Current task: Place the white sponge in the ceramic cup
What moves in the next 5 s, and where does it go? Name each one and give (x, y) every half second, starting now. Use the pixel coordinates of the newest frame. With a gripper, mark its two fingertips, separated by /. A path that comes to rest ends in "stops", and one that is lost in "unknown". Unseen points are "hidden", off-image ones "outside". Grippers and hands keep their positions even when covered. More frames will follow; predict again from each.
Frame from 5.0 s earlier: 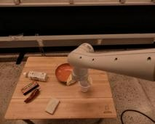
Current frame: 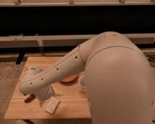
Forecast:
robot's right gripper: (43, 105)/(61, 94) (42, 106)/(59, 96) (42, 106)/(60, 96) (42, 106)/(59, 96) (43, 105)/(60, 96) (44, 104)/(61, 95) (45, 103)/(61, 94) stops

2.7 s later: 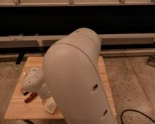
robot's right gripper: (45, 103)/(62, 94) (45, 103)/(61, 93) (46, 103)/(61, 93) (46, 103)/(61, 93) (46, 103)/(61, 93) (46, 103)/(61, 92) (47, 103)/(61, 92) (48, 103)/(61, 91) (47, 103)/(61, 91) (47, 103)/(61, 92) (48, 102)/(63, 93)

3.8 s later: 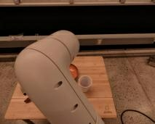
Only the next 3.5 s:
robot's right gripper: (47, 103)/(61, 91) (47, 103)/(60, 92) (47, 103)/(62, 93) (48, 101)/(63, 93) (53, 99)/(61, 95) (56, 98)/(57, 97) (56, 98)/(57, 97) (56, 95)/(57, 94)

